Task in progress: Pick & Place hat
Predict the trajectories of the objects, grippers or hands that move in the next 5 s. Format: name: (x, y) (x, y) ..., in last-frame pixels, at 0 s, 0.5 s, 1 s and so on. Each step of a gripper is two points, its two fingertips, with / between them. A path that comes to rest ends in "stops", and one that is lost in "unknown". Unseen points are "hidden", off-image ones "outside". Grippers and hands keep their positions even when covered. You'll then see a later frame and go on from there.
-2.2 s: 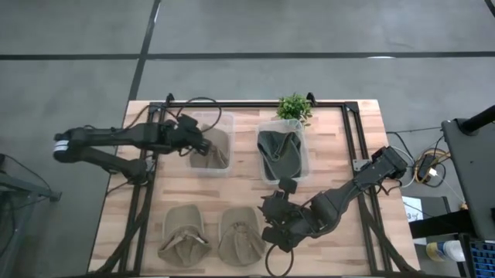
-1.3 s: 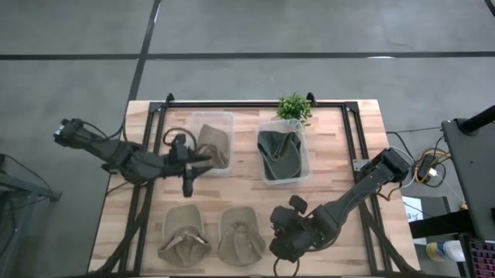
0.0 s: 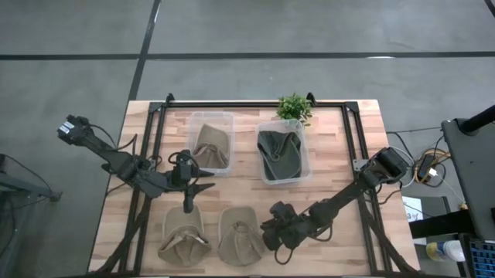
tan baseball cap: (241, 236) (241, 236) (240, 237) (238, 238) (233, 237) (232, 225) (232, 205) (233, 185) (230, 177) (224, 172) (217, 156)
robot's left gripper: (212, 174)/(213, 182) (212, 174)/(213, 182) (212, 174)/(213, 182) (212, 174)/(213, 182) (212, 175)/(213, 183) (212, 175)/(213, 183) (211, 172)/(213, 179) (210, 170)/(212, 177) (210, 170)/(212, 177) (210, 170)/(211, 173) (204, 160)/(204, 160)
robot's right gripper: (260, 227)/(262, 225) (258, 229)/(260, 225) (253, 232)/(258, 226) (254, 225)/(254, 225) (246, 228)/(246, 228) (249, 211)/(249, 210) (252, 193)/(252, 193) (254, 178)/(254, 177) (252, 171)/(252, 171) (246, 173)/(246, 173) (245, 181)/(248, 177)

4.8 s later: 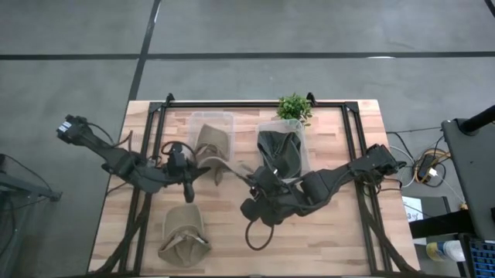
tan baseball cap: (220, 164) (213, 144) (209, 135) (213, 139) (210, 141) stops
robot's left gripper: (209, 167)/(209, 167) (193, 143)/(193, 143) (190, 127)/(190, 128) (198, 131)/(198, 131) (197, 131)/(197, 131) (199, 131)/(200, 132) (195, 124)/(200, 127) (187, 119)/(192, 122) (193, 134)/(196, 139) (195, 151)/(195, 157) (193, 154)/(193, 160)
robot's right gripper: (245, 177)/(246, 175) (246, 196)/(251, 187) (248, 213)/(253, 203) (249, 213)/(254, 203) (249, 213)/(254, 203) (249, 213)/(253, 204) (249, 213)/(254, 204) (245, 218)/(249, 209) (232, 233)/(234, 225) (229, 227)/(231, 220) (213, 220)/(216, 215)

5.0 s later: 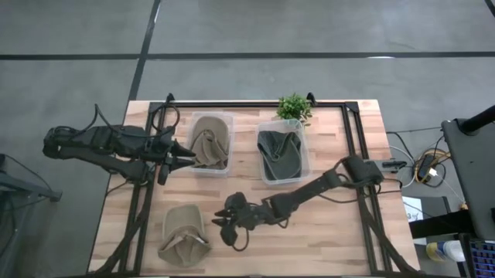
tan baseball cap: (184, 236) (184, 236) (184, 236) (184, 236) (184, 241) (188, 236) (194, 225) (201, 200) (206, 180) (207, 145) (206, 130)
robot's left gripper: (193, 154)/(193, 160) (194, 154)/(194, 160) (195, 154)/(195, 160) (195, 153)/(195, 159) (195, 152)/(195, 159) (195, 153)/(195, 159) (196, 153)/(196, 159) (195, 153)/(196, 159) (195, 141)/(195, 146) (192, 135)/(193, 141) (192, 132)/(192, 138)
robot's right gripper: (213, 220)/(216, 215) (201, 230)/(206, 220) (199, 227)/(205, 216) (198, 227)/(203, 219) (200, 224)/(201, 224) (198, 225)/(198, 225) (205, 213)/(205, 213) (215, 188)/(215, 188) (225, 171)/(225, 171) (226, 141)/(226, 141) (225, 121)/(225, 121)

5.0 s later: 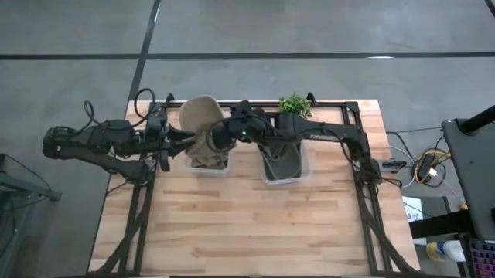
tan baseball cap: (206, 130) (206, 137) (208, 141) stops
robot's left gripper: (192, 132)/(192, 138) (192, 134)/(193, 139) (193, 136)/(194, 142) (195, 139)/(196, 145) (199, 149)/(199, 149) (188, 157)/(188, 157) (188, 154)/(188, 154) (195, 165)/(195, 165) (192, 173)/(192, 173) (186, 171)/(186, 171) (188, 166)/(188, 166)
robot's right gripper: (225, 121)/(225, 121) (220, 126)/(222, 126) (214, 135)/(222, 129) (225, 155)/(225, 155) (223, 198)/(223, 198) (244, 231)/(244, 231) (285, 195)/(285, 195) (298, 189)/(298, 189) (301, 190)/(301, 190) (312, 187)/(312, 187) (320, 184)/(320, 183)

